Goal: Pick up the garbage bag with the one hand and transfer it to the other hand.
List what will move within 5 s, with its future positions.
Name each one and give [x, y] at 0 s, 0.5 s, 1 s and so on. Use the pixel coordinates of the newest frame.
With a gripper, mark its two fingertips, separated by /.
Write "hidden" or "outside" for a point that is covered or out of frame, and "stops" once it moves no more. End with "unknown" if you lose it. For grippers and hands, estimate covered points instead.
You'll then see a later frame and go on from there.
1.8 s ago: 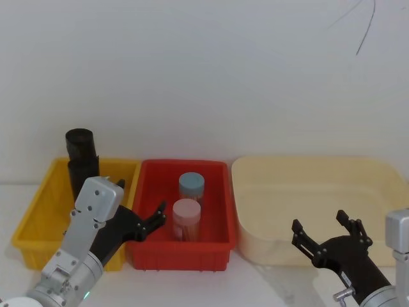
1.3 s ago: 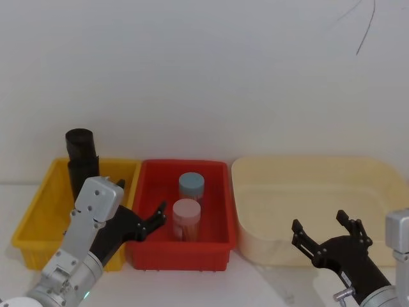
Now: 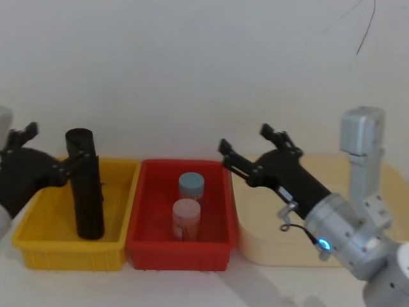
left gripper: [35, 125]/[86, 153] [11, 138]/[60, 154] [25, 148]/[70, 161] [47, 157]/[88, 170] [60, 159]/[97, 173] [67, 160]/[103, 172] [69, 160]/[104, 172] stops
right gripper: [223, 141]/[265, 127] [171, 147]/[211, 129] [157, 163]/[194, 142] [153, 178]/[188, 155] [155, 182]/[190, 160] [159, 188]/[193, 166] [163, 197]/[195, 175] [167, 207]/[197, 185] [169, 216]/[198, 193] [169, 218]/[197, 195] [171, 218]/[197, 198]

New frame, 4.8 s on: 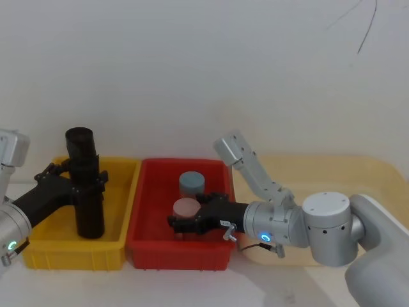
black garbage bag roll: [87, 199] [86, 198] [86, 197] [85, 196] [98, 163] [111, 129] [123, 96] [184, 93] [244, 90] [266, 106] [276, 114]
pink-lidded toothpick jar: [187, 221] [187, 221] [187, 221] [187, 221] [199, 189] [212, 157] [225, 125] [282, 122] [340, 120] [330, 191] [325, 203]
left gripper: [70, 161]/[105, 173] [73, 163]/[102, 171] [76, 163]/[99, 170] [79, 164]/[96, 169] [90, 131]/[108, 137] [101, 98]/[119, 105] [112, 65]/[131, 72] [173, 62]/[191, 69] [235, 58]/[251, 66] [259, 73]/[276, 82] [270, 80]/[286, 89]
right gripper: [169, 219]/[198, 197] [173, 216]/[194, 200] [173, 216]/[194, 200] [173, 216]/[194, 200] [187, 183]/[209, 167] [200, 150]/[224, 135] [214, 117]/[239, 102] [271, 114]/[299, 101] [327, 111]/[359, 100] [333, 127]/[369, 116] [330, 134]/[372, 122]

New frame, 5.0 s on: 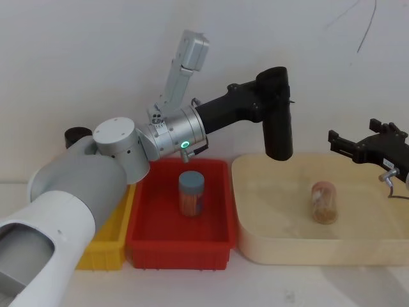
black garbage bag roll: [276, 114] [277, 116] [278, 116] [278, 116] [278, 116] [278, 116] [278, 116] [276, 118] [275, 118] [275, 118] [295, 115]
left gripper: [270, 80]/[286, 89] [272, 82]/[288, 91] [273, 82]/[289, 91] [273, 82]/[289, 91] [273, 82]/[289, 91] [273, 82]/[289, 91] [273, 82]/[289, 91] [273, 82]/[289, 91] [273, 81]/[293, 94] [272, 80]/[297, 97] [272, 79]/[298, 98]
right gripper: [330, 134]/[372, 122] [317, 133]/[356, 118] [293, 146]/[329, 126] [286, 145]/[320, 125] [279, 144]/[310, 124] [272, 143]/[300, 123] [260, 143]/[289, 120] [258, 136]/[283, 121] [259, 134]/[282, 121] [261, 132]/[282, 120] [280, 129]/[302, 118]

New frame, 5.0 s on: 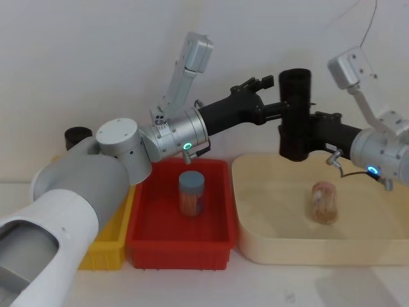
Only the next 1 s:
black garbage bag roll: [295, 115] [330, 153] [322, 186]
pink-lidded toothpick jar: [325, 203] [332, 204] [348, 206]
right gripper: [280, 129]/[302, 118] [323, 129]/[354, 114] [350, 129]/[390, 116]

